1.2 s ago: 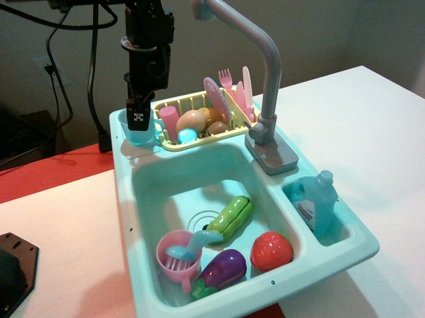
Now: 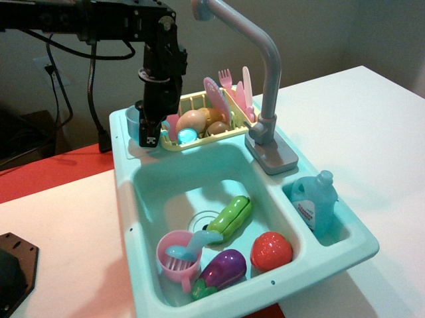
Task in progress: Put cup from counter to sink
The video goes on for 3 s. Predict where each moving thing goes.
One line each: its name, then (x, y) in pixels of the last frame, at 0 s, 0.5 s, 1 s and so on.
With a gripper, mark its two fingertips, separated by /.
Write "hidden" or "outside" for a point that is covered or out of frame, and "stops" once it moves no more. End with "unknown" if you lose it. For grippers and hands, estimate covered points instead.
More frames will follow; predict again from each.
blue cup: (145, 127) (145, 128) (170, 125) (203, 154) (207, 174) (203, 186) (201, 193)
black gripper: (148, 147)/(148, 120) (143, 145)/(144, 129) (166, 145)/(167, 130) (198, 179)/(200, 163) (202, 197)/(204, 181) (198, 204)/(200, 190) (196, 209)/(198, 195)

